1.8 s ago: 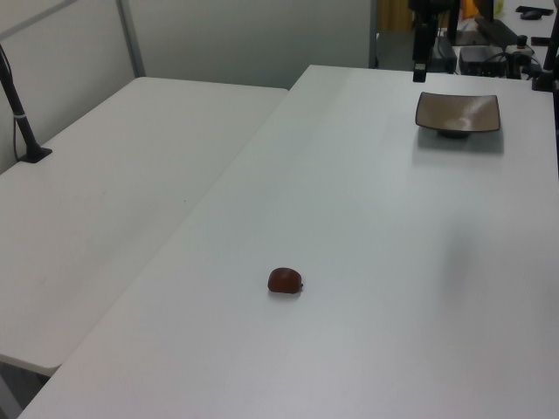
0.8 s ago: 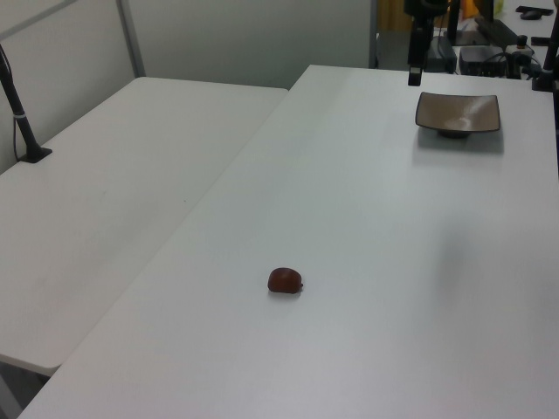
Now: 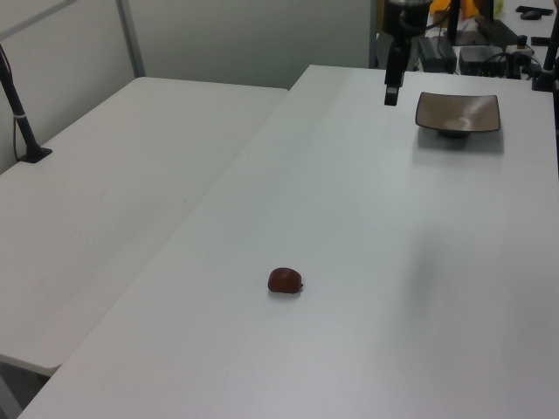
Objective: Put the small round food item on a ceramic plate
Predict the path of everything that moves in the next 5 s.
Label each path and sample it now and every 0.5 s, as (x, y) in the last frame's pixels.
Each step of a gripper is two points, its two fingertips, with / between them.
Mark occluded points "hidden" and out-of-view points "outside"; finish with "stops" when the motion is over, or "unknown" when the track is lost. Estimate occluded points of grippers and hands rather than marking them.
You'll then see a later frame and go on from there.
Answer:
small round reddish-brown food item: (285, 280) (285, 280) (285, 280) (285, 280) (285, 280) (285, 280) (285, 280) (285, 280) (284, 276) (285, 243) (316, 152)
black robot gripper: (390, 104)/(399, 86) (361, 128)/(372, 108) (327, 174)/(342, 151) (295, 221)/(313, 195) (282, 254)/(301, 227) (276, 277)/(295, 249) (275, 289)/(294, 264) (279, 290)/(291, 272) (281, 284)/(288, 270) (281, 249)/(289, 237) (314, 157)/(320, 146)

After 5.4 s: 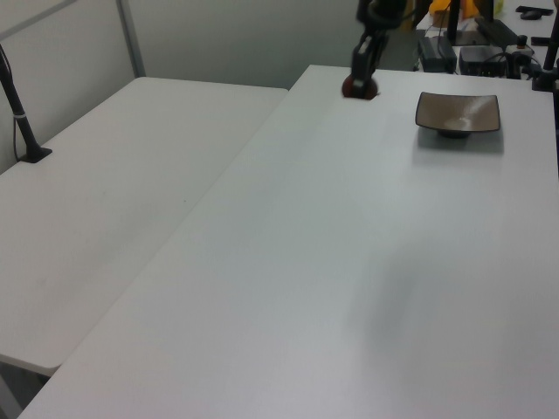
small round reddish-brown food item: (360, 87) (388, 67) (414, 41) (435, 43) (437, 75) (451, 94) (456, 108) (458, 117) stops
black robot gripper: (357, 92)/(363, 82) (387, 71)/(392, 62) (414, 45)/(417, 37) (437, 48)/(438, 40) (439, 80)/(440, 72) (453, 98)/(453, 90) (459, 112)/(459, 104) (460, 122)/(460, 114) (452, 106)/(455, 96) (437, 64)/(441, 54) (426, 56)/(431, 46)

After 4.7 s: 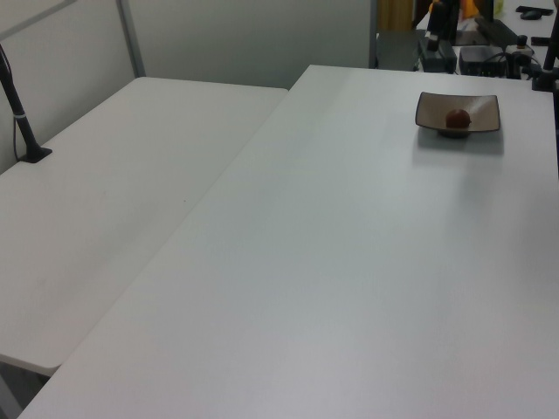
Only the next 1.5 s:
black robot gripper: (432, 50)/(436, 40) (423, 59)/(429, 48) (415, 87)/(420, 71) (408, 91)/(407, 75)

